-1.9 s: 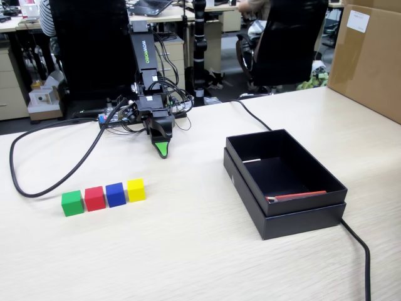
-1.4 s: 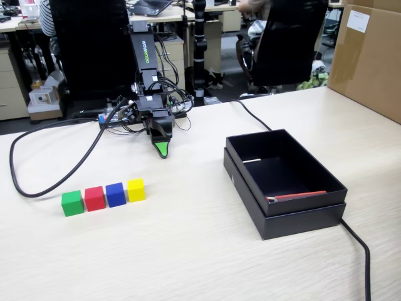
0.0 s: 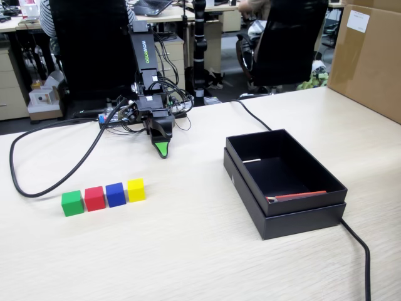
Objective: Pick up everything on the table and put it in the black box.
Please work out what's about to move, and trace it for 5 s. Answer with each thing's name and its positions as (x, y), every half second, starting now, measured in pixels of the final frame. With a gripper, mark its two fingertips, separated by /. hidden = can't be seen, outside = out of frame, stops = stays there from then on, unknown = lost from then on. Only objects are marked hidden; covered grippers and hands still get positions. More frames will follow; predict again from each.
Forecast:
black robot gripper: (164, 157)/(169, 138) (164, 157)/(169, 138) (164, 157)/(169, 138) (164, 157)/(169, 138) (164, 157)/(169, 138) (162, 156)/(167, 142) (143, 136)/(143, 135) (100, 149)/(92, 155) (78, 175)/(67, 187) (75, 191)/(62, 207) (73, 201)/(60, 219)

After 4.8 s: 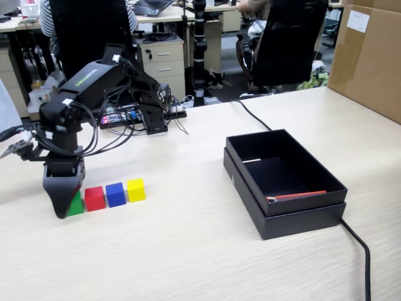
green cube: (73, 203) (73, 201) (99, 160) (177, 124) (236, 101) (254, 95) (257, 114) (256, 135) (262, 152) (272, 169) (274, 172)
black robot gripper: (74, 200)/(61, 218) (72, 201)/(62, 215) (98, 162)/(91, 172) (171, 131)/(177, 134) (228, 113)/(244, 108) (248, 107)/(265, 101) (250, 122)/(268, 121) (248, 139)/(266, 140) (247, 147)/(268, 148) (247, 150)/(273, 151) (230, 108)/(251, 104)

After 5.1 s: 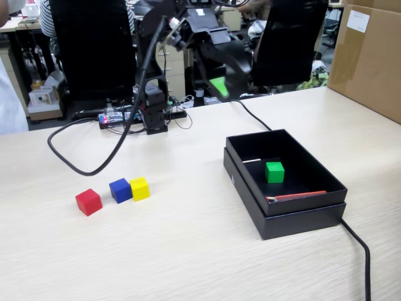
red cube: (89, 202) (89, 202) (89, 202) (89, 202) (89, 201) (115, 171) (219, 138) (245, 145) (250, 160) (253, 171) (253, 171)
black robot gripper: (226, 97)/(245, 92) (154, 134)/(158, 139) (103, 168)/(96, 180) (88, 192)/(78, 208) (93, 200)/(90, 214) (122, 171)/(121, 181) (216, 139)/(232, 144) (241, 144)/(258, 149) (242, 152)/(260, 156) (238, 149)/(258, 147) (158, 147)/(168, 144)

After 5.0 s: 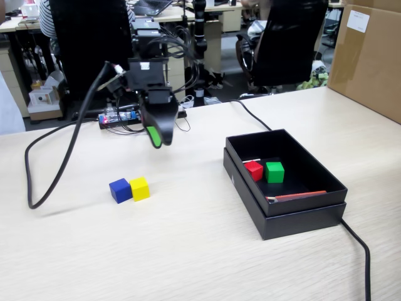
blue cube: (121, 191) (121, 191) (121, 191) (121, 191) (168, 164) (214, 138) (234, 145) (254, 152) (255, 157) stops
black robot gripper: (158, 147)/(168, 144) (122, 159)/(120, 167) (120, 173)/(119, 184) (122, 187)/(120, 198) (163, 162)/(169, 168) (205, 137)/(217, 139) (225, 143)/(239, 146) (245, 149)/(261, 154) (240, 140)/(263, 138) (186, 147)/(202, 148) (143, 162)/(151, 171)

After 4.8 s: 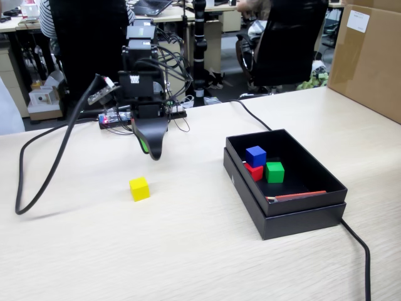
yellow cube: (140, 189) (140, 189) (138, 187) (182, 159) (256, 130) (274, 145) (277, 158) stops
black robot gripper: (147, 154)/(156, 159) (138, 176)/(143, 187) (137, 182)/(139, 193) (177, 157)/(185, 162) (247, 130)/(264, 130) (262, 140)/(281, 143) (258, 149)/(283, 152) (201, 120)/(217, 107) (169, 143)/(175, 138) (166, 155)/(172, 142) (167, 157)/(171, 139)

